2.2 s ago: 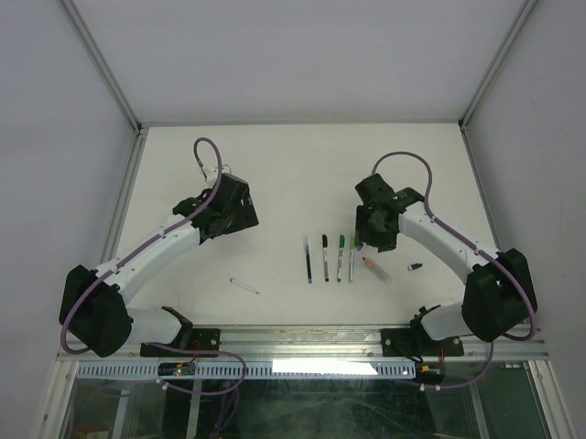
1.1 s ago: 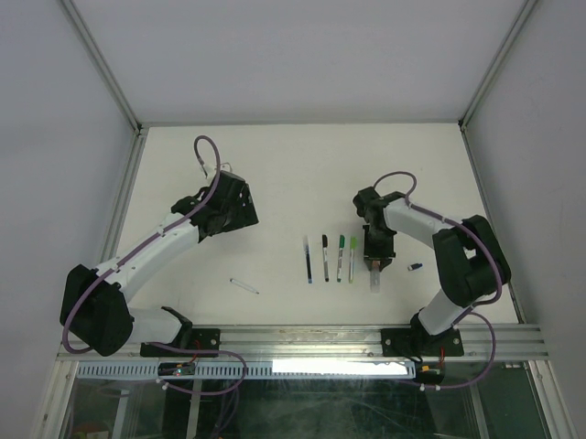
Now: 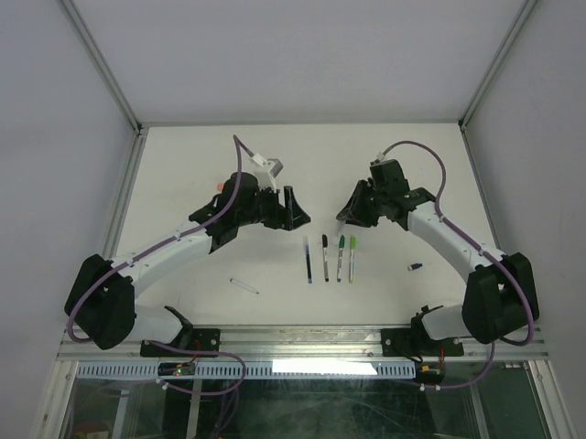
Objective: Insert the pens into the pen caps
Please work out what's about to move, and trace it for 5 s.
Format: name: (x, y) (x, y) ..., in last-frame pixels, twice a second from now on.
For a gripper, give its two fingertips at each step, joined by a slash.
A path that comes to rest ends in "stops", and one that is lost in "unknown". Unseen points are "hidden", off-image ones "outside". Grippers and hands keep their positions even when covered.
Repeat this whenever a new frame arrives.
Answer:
grey highlighter with orange tip: (343, 220) (322, 217) (309, 209) (286, 198) (226, 180) (205, 184) (201, 188) (198, 188) (200, 190) (202, 192) (206, 193)
orange cap: (224, 187) (224, 187) (224, 187) (224, 187) hidden (224, 187) (224, 187) (221, 190) (241, 209) (263, 229) (283, 256)
robot's left gripper: (292, 214)/(309, 218) (306, 218)/(322, 224) (318, 225)/(320, 226) (289, 203)/(292, 203) (229, 189)/(232, 188) (208, 194)/(212, 192) (204, 197)/(208, 196) (201, 197)/(205, 196) (199, 198)/(203, 197) (200, 201)/(204, 200) (208, 202)/(212, 201)
robot's right gripper: (339, 217)/(344, 220) (320, 212)/(324, 214) (317, 211)/(321, 214) (311, 197)/(324, 200) (276, 171)/(288, 164) (237, 182)/(242, 169) (223, 187)/(227, 173) (223, 194)/(224, 187) (225, 193)/(227, 188) (256, 207)/(259, 203) (284, 257)/(288, 252)

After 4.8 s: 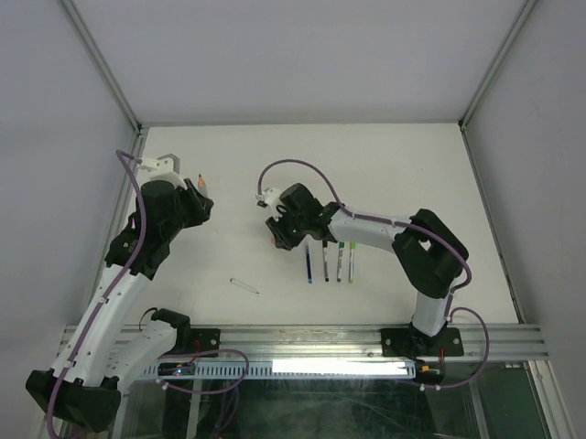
grey highlighter with orange tip: (203, 194) (206, 194) (207, 196) (206, 198) (210, 199) (230, 199) (275, 208) (293, 214) (304, 220) (304, 209) (305, 204)
orange cap: (276, 241) (285, 260) (288, 263) (288, 265) (290, 265) (301, 241) (318, 207) (327, 199) (325, 197) (342, 169) (334, 164)
robot's left gripper: (206, 202)/(210, 201) (210, 202)/(214, 201) (210, 204)/(214, 203) (209, 206)/(213, 205) (214, 207)/(217, 206) (230, 204)/(234, 204) (276, 214)/(279, 215) (294, 221)/(297, 222) (304, 226)/(307, 228) (307, 216)/(309, 219) (307, 206)/(309, 210)
robot's right gripper: (278, 244)/(281, 239) (287, 267)/(298, 257) (282, 265)/(293, 255) (281, 266)/(285, 260) (285, 266)/(288, 263) (296, 237)/(300, 236) (319, 200)/(323, 201) (330, 192)/(333, 194) (325, 192)/(328, 194) (340, 170)/(343, 169) (340, 130)/(340, 128)

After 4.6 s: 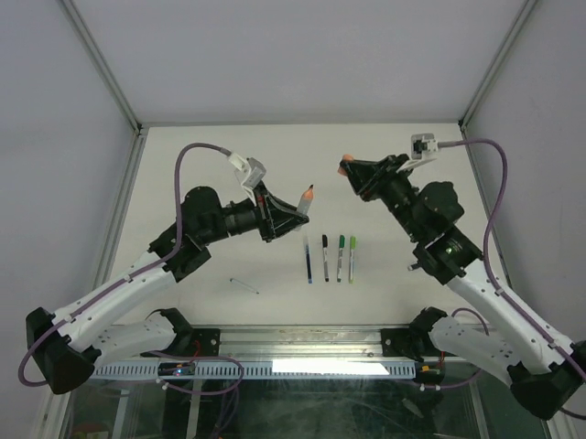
grey highlighter with orange tip: (304, 207) (305, 204) (306, 201) (305, 200) (303, 197) (301, 192) (297, 179) (297, 175) (296, 180) (291, 191) (286, 203)
orange cap: (345, 165) (333, 164) (320, 164) (311, 173) (308, 173) (305, 169) (301, 157) (301, 155) (301, 162) (296, 175) (291, 188)
robot's left gripper: (306, 214)/(308, 216) (308, 206)/(309, 209) (310, 208)/(311, 212) (309, 207)/(310, 210) (308, 203)/(309, 207) (307, 196)/(308, 199) (299, 182)/(301, 186) (302, 183)/(305, 186) (299, 182)/(302, 185) (295, 184)/(298, 186) (288, 205)/(292, 207)
robot's right gripper: (344, 160)/(348, 160) (339, 131)/(339, 130) (318, 159)/(317, 156) (309, 168)/(308, 165) (305, 170)/(303, 167) (299, 184)/(297, 179) (312, 174)/(322, 161) (296, 129)/(314, 122) (290, 142)/(299, 140) (287, 150)/(290, 148) (283, 176)/(287, 175)

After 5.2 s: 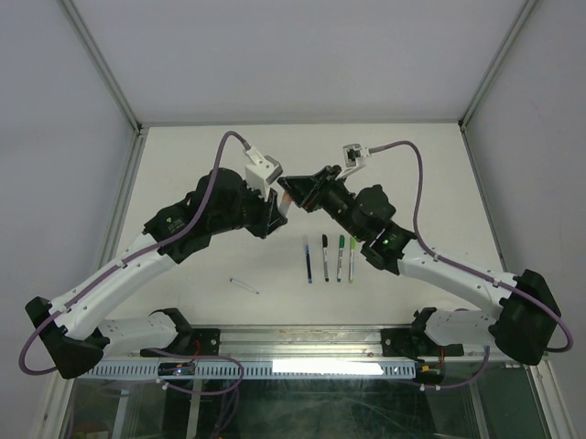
grey highlighter with orange tip: (284, 207) (276, 221) (295, 182) (296, 188) (289, 238) (289, 260) (289, 266) (286, 266) hidden hidden hidden
orange cap: (289, 192) (280, 209) (299, 164) (299, 168) (289, 221) (289, 243) (287, 251) (284, 251) hidden hidden hidden
robot's left gripper: (283, 213)/(286, 216) (271, 231)/(275, 233) (297, 188)/(300, 191) (300, 186)/(304, 188) (290, 249)/(294, 248) (291, 268)/(294, 267) (284, 272)/(295, 269) (245, 225)/(258, 218) (195, 219)/(207, 209) (187, 217)/(200, 208) (189, 220)/(202, 210)
robot's right gripper: (277, 184)/(281, 183) (270, 202)/(273, 202) (290, 153)/(296, 152) (314, 172)/(329, 167) (338, 212)/(354, 214) (346, 218)/(362, 222) (347, 221)/(364, 225) (312, 248)/(329, 242) (255, 282)/(267, 269) (243, 293)/(250, 281) (247, 285)/(248, 283)

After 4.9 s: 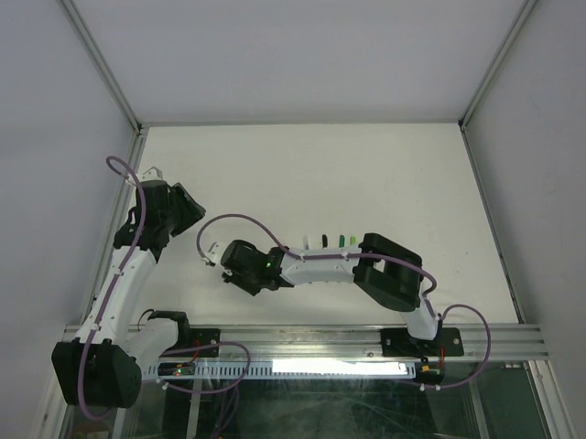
robot's left gripper: (189, 219)/(202, 210) (208, 221)/(220, 214) (226, 228)/(236, 223) (219, 227)/(231, 221) (216, 227)/(229, 221) (216, 227)/(229, 221) (228, 233)/(240, 229) (235, 236)/(247, 232) (237, 237)/(250, 234) (245, 242)/(258, 239) (248, 243)/(261, 240)
robot's right gripper: (246, 286)/(247, 282) (263, 288)/(264, 287) (277, 284)/(278, 281) (255, 277)/(260, 271) (266, 289)/(272, 282) (271, 289)/(271, 289) (298, 303)/(298, 303) (305, 304)/(306, 300) (305, 301)/(305, 300) (314, 291)/(314, 290) (316, 291)/(316, 291)

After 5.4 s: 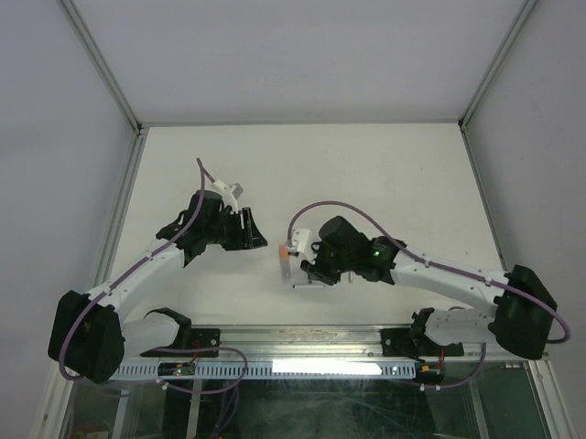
thin white pen: (309, 286) (309, 289) (309, 289) (309, 289) (312, 295) (315, 303) (327, 310) (331, 312) (331, 312) hidden hidden
robot's left gripper: (253, 243)/(266, 242) (290, 249)/(302, 262) (300, 270)/(305, 285) (302, 283)/(304, 293) (306, 288)/(306, 290) (307, 290)/(308, 292) (310, 287)/(312, 290) (292, 249)/(296, 251) (282, 243)/(286, 245) (280, 242)/(285, 244) (271, 243)/(278, 245)
robot's right gripper: (311, 276)/(313, 269) (339, 234)/(346, 235) (346, 240)/(353, 241) (349, 246)/(355, 249) (353, 247)/(359, 252) (349, 260)/(355, 265) (340, 271)/(348, 277) (329, 285)/(340, 286) (324, 312)/(334, 305) (332, 319)/(337, 313) (326, 316)/(328, 314)

